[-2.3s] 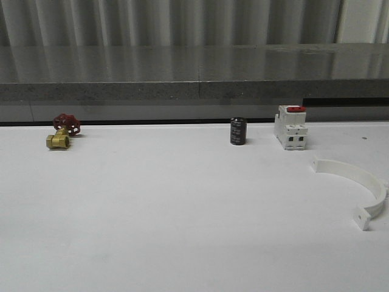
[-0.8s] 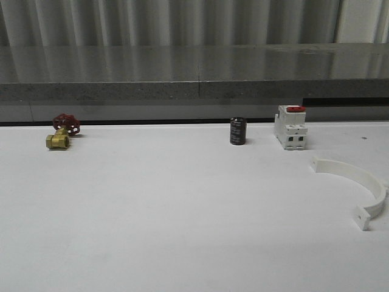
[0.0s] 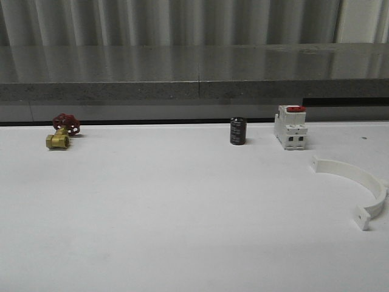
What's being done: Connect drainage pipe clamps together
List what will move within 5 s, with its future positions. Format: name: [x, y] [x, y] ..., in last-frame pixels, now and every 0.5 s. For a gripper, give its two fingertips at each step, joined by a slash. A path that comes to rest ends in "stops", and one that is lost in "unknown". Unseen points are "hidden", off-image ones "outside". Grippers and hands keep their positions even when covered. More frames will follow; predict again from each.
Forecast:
white half-ring pipe clamp: hidden hidden hidden hidden hidden hidden hidden hidden [4, 136] [81, 157] [139, 179]
robot's left gripper: outside outside outside outside outside outside outside outside outside [72, 165]/[84, 163] [113, 191]/[125, 190]

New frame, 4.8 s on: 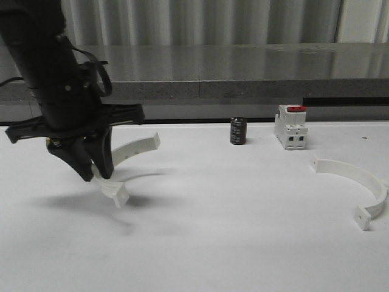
white half-ring pipe clamp: [123, 169] [141, 181] [141, 183] stops
robot's left gripper: [97, 184]/[108, 183] [116, 193]/[127, 192] [115, 193]/[126, 192] [106, 192]/[136, 191] [93, 156]/[139, 157] [14, 67]/[67, 67] outside outside outside stops

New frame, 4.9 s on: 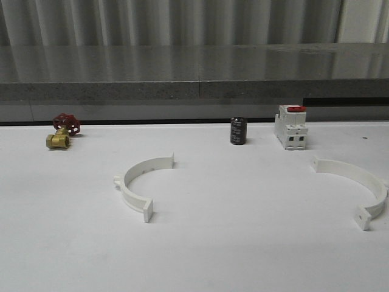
white half-ring pipe clamp: [356, 190] [356, 190] [356, 190] [354, 189] [345, 182] [336, 175] [317, 170] [256, 172] [204, 176] [200, 177] [197, 177]
robot's right gripper: outside outside [387, 160]/outside [370, 194]/outside [375, 194]/outside [378, 193]/outside [326, 169]/[341, 171] [256, 155]/[270, 157] [215, 176]/[229, 177] [212, 176]/[226, 178] [209, 178]/[223, 179]

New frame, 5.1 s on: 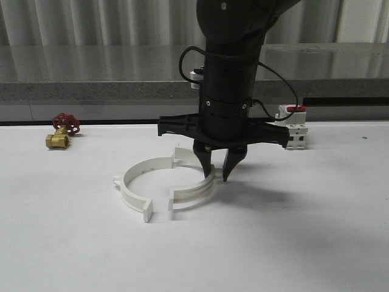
white half-ring pipe clamp: [196, 177] [190, 179] [184, 182] [183, 185] stops
robot's right gripper: [209, 178]/[222, 180] [206, 187]/[219, 189] [198, 187]/[213, 190] [194, 188]/[222, 193] [189, 157]/[217, 159] [235, 50]/[265, 48] outside outside outside outside outside

